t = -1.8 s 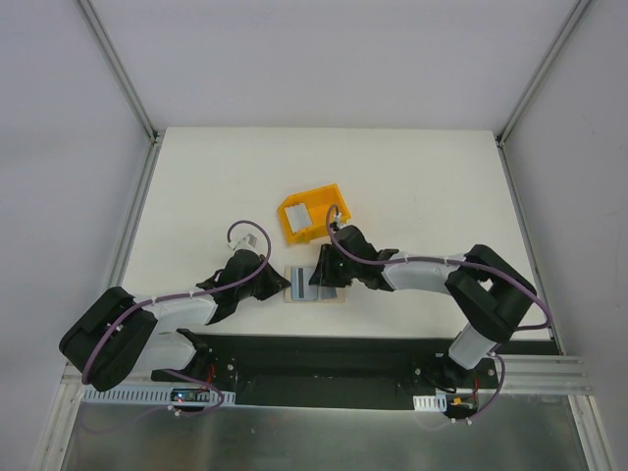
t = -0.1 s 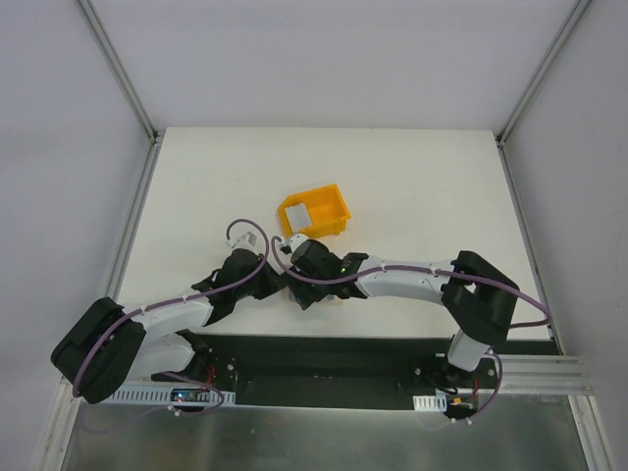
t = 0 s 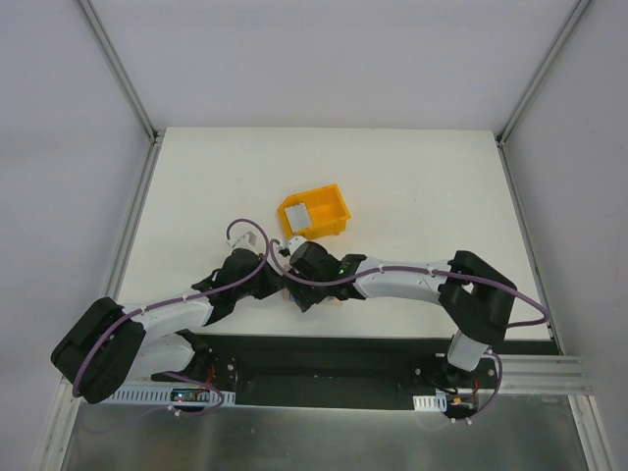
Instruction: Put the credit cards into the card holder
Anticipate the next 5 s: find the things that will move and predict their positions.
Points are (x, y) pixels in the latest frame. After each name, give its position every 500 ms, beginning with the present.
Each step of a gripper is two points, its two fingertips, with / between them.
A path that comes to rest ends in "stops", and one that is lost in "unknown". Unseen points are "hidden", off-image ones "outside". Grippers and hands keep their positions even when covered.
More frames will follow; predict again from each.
robot's right gripper: (298, 301)/(315, 287) (300, 299)/(317, 285) (305, 293)/(322, 282) (313, 292)/(332, 284) (327, 290)/(345, 285) (314, 271)/(330, 267) (306, 274)/(322, 273) (297, 281)/(313, 282) (298, 279)/(309, 280) (307, 270)/(324, 268) (297, 274)/(316, 271)

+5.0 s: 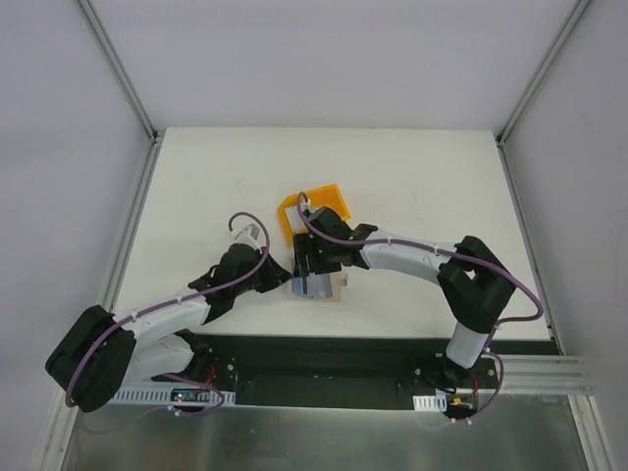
robot's right gripper: (297, 274)/(316, 271) (303, 279)/(324, 279) (298, 280)/(316, 281) (292, 281)/(310, 282) (293, 279)/(309, 280) (296, 280)/(313, 280) (294, 285)/(312, 284) (295, 285)/(312, 285) (294, 287)/(310, 287) (299, 296)/(319, 283) (300, 299)/(319, 282)

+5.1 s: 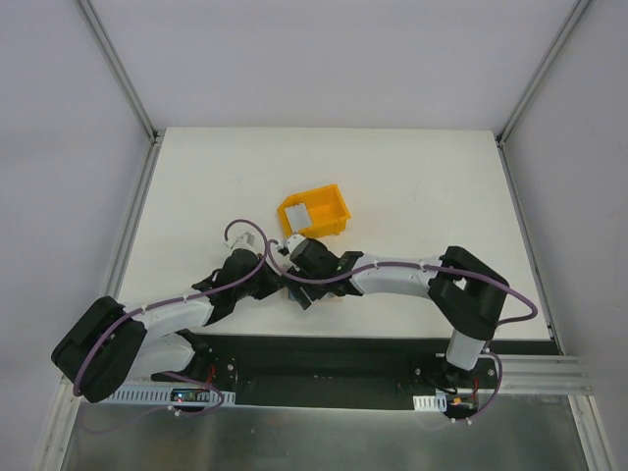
beige card holder with blue sleeves: (313, 284) (313, 283) (312, 281) (312, 280) (311, 281) (313, 281) (313, 282) (313, 281) (313, 280) (315, 276) (320, 272)
grey credit card with black stripe: (307, 289) (305, 289) (308, 285) (312, 281) (313, 278) (311, 280) (310, 281) (307, 281) (304, 281) (305, 278) (313, 273)
robot's left gripper: (287, 281)/(287, 281) (287, 282)/(287, 281) (287, 282)/(287, 281) (287, 280)/(287, 280) (287, 282)/(287, 281) (287, 281)/(287, 281) (287, 281)/(287, 281) (288, 281)/(288, 280) (288, 279)/(289, 279) (290, 272)/(290, 272) (302, 263)/(302, 263)
robot's right gripper: (299, 298)/(318, 281) (298, 294)/(317, 278) (303, 286)/(324, 272) (317, 286)/(340, 278) (330, 280)/(354, 279) (313, 267)/(334, 264) (302, 273)/(321, 272) (300, 281)/(319, 281) (289, 279)/(307, 279) (299, 276)/(317, 277) (320, 272)/(338, 274)

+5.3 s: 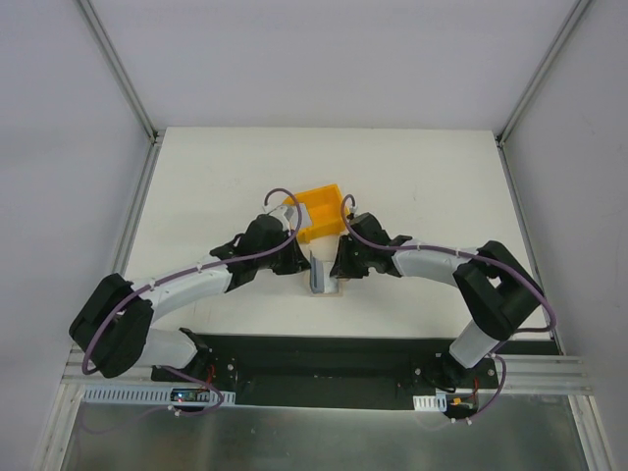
beige card holder with blue sleeves: (325, 274) (328, 274) (309, 281) (311, 277) (305, 281) (304, 284) (305, 285) (308, 285) (314, 285) stops
robot's left gripper: (311, 265)/(311, 265) (324, 268)/(325, 268) (313, 279)/(314, 279) (300, 268)/(300, 268) (279, 279)/(280, 279) (279, 282)/(279, 282) (279, 285)/(279, 285) (282, 285)/(282, 285) stops
robot's right gripper: (331, 275)/(336, 275) (330, 276)/(332, 276) (339, 274)/(342, 275) (326, 270)/(331, 270) (296, 271)/(305, 270) (315, 277)/(329, 278) (317, 280)/(327, 281) (310, 279)/(318, 278) (288, 281)/(300, 280) (298, 237)/(314, 237) (295, 207)/(314, 206)

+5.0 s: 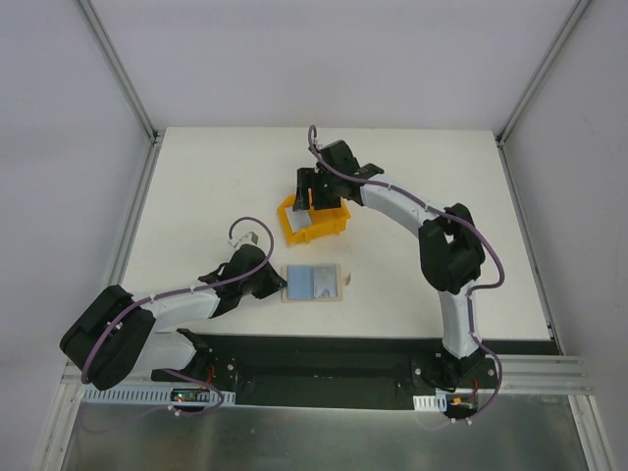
yellow plastic bin: (314, 215) (314, 215) (314, 216) (313, 216) (313, 216) (312, 216) (312, 216) (310, 217) (309, 216) (305, 216) (301, 216)
stack of grey cards: (298, 217) (298, 217) (298, 217) (297, 217) (296, 218) (296, 218) (295, 218) (294, 219) (292, 219) (288, 219) (285, 219)
robot's right gripper: (296, 208)/(315, 207) (295, 212)/(314, 212) (296, 219)/(311, 219) (299, 215)/(310, 215) (302, 214)/(307, 214) (306, 213)/(308, 213) (301, 210)/(317, 210) (298, 218)/(308, 219) (302, 215)/(306, 215) (302, 212)/(305, 212) (310, 208)/(310, 208)

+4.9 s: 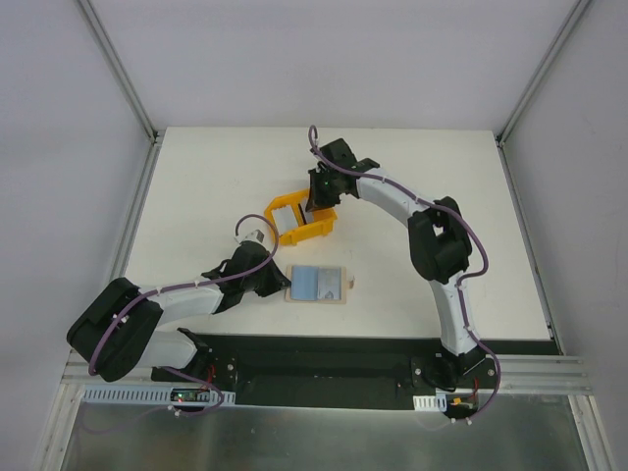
grey credit card with black stripe: (307, 211) (316, 188) (338, 203) (347, 228) (344, 242) (342, 246) (338, 253) (334, 261) (330, 276) (327, 281) (325, 283)
robot's right gripper: (309, 209)/(309, 209) (319, 185)/(319, 185) (341, 198)/(341, 198) (350, 224)/(350, 224) (349, 240)/(349, 240) (346, 245)/(346, 245) (341, 251)/(341, 251) (337, 256)/(337, 256) (333, 271)/(333, 271) (326, 277)/(326, 277) (323, 280)/(323, 280)

